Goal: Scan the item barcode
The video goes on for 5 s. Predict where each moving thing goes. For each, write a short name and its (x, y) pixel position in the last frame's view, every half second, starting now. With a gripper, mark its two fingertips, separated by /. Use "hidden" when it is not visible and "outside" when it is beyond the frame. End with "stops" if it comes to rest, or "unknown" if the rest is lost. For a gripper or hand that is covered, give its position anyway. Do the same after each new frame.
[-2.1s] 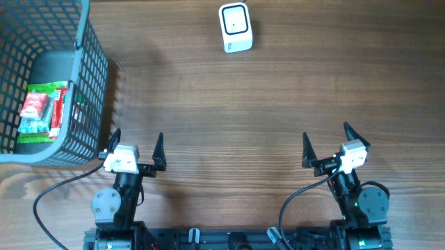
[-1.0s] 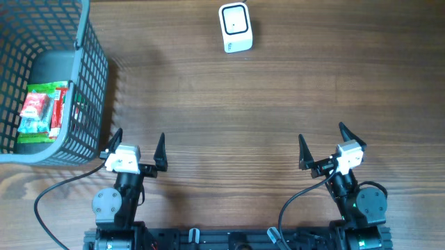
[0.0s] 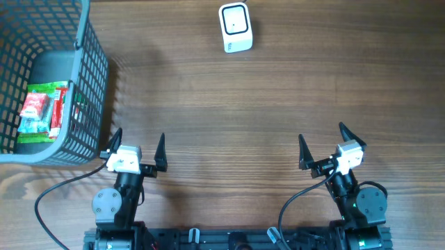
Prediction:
red stick sachet: (58, 112) (58, 112) hidden (58, 112) hidden hidden hidden (211, 105) (232, 111) stops
jar with green lid: (75, 108) (75, 108) (75, 108) (75, 108) hidden hidden hidden (228, 111) (248, 117) stops
left gripper: (121, 128)/(163, 133) (122, 120)/(157, 126) (107, 36)/(117, 61) (20, 63)/(32, 84) (20, 64)/(32, 85) (21, 65)/(32, 86) (69, 77)/(84, 93) (189, 105)/(215, 108) (231, 117)/(259, 117) (224, 70)/(238, 83) (148, 46)/(155, 68)

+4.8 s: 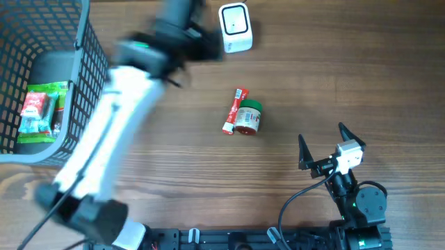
green snack bag: (43, 112) (43, 112) (43, 112) (45, 112) (49, 110) (50, 110) (50, 110) (51, 109) hidden (144, 88) (204, 125)
teal packet: (39, 113) (39, 113) (39, 113) (42, 112) (47, 110) (48, 109) (48, 109) (47, 105) hidden (126, 72) (192, 110)
small pink-red tissue pack: (34, 105) (34, 105) (34, 105) hidden hidden hidden hidden hidden hidden (113, 62) (186, 98)
left gripper: (216, 33)/(220, 57) (46, 65)/(58, 84) (47, 82)/(54, 101) (50, 87)/(56, 108) (54, 86)/(58, 106) (54, 84)/(60, 105) (53, 83)/(59, 104) (47, 89)/(54, 111) outside (130, 69)/(132, 96) (196, 98)/(202, 120)

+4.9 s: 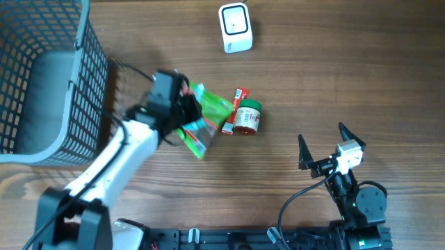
green snack bag: (204, 124) (203, 131) stops
teal packet: (191, 108) (194, 118) (195, 123) stops
small pink-red tissue pack: (185, 97) (189, 106) (191, 110) stops
left gripper: (193, 96)/(200, 117) (208, 109)/(210, 132) (196, 91)/(196, 117) (161, 75)/(166, 102) (147, 72)/(155, 98) stops
right gripper: (300, 134)/(340, 122) (300, 134)/(340, 122) (300, 134)/(340, 122) (300, 134)/(340, 122) (300, 134)/(340, 122) (300, 134)/(340, 122) (311, 118)/(354, 111) (289, 69)/(313, 72) (245, 93)/(277, 92) (236, 106)/(269, 104) (242, 109)/(272, 108)

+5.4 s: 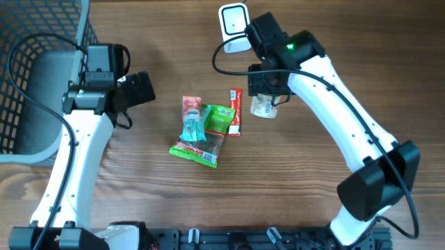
jar with green lid: (266, 102) (270, 121) hidden hidden (275, 114) stops
right gripper: (252, 94)/(281, 94) (258, 111)/(291, 109) (256, 110)/(292, 107) (253, 111)/(296, 108) (278, 102)/(300, 109) (266, 114)/(289, 115) (263, 115)/(287, 115) (261, 118)/(285, 117) (258, 114)/(293, 112) (256, 112)/(298, 110) (258, 116)/(293, 115)

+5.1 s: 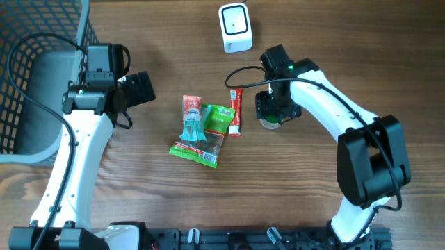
red stick sachet: (236, 112) (236, 112) (236, 112) (236, 112) (236, 112) (236, 112) (236, 112) (236, 112) (236, 112) (244, 115) (255, 118)
jar with green lid: (273, 115) (273, 115) (273, 116) (273, 92) hidden hidden (317, 60) (318, 88) (319, 106) stops
right gripper: (259, 117)/(292, 116) (258, 119)/(293, 118) (259, 122)/(291, 121) (258, 99)/(289, 97) (243, 52)/(271, 50) (223, 11)/(248, 9) (270, 42)/(298, 43) (303, 82)/(340, 85) (272, 95)/(311, 98) (250, 110)/(277, 111) (249, 128)/(262, 129)

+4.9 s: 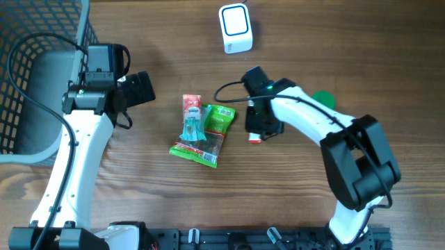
red stick sachet: (254, 119) (255, 115) (260, 115) (264, 114) (267, 114) (265, 117) (259, 121) (259, 139) hidden (248, 12) (245, 24)
small pink-red tissue pack: (192, 108) (192, 108) (192, 108) (192, 108) (192, 108) (192, 108) (193, 102) (195, 87) stops
right gripper: (248, 129)/(263, 131) (252, 125)/(261, 126) (258, 126)/(267, 126) (264, 126)/(274, 125) (267, 128)/(277, 127) (269, 133)/(278, 131) (275, 140)/(281, 136) (272, 142)/(278, 137) (256, 58)/(264, 56) (251, 21)/(258, 18) (245, 39)/(252, 36)

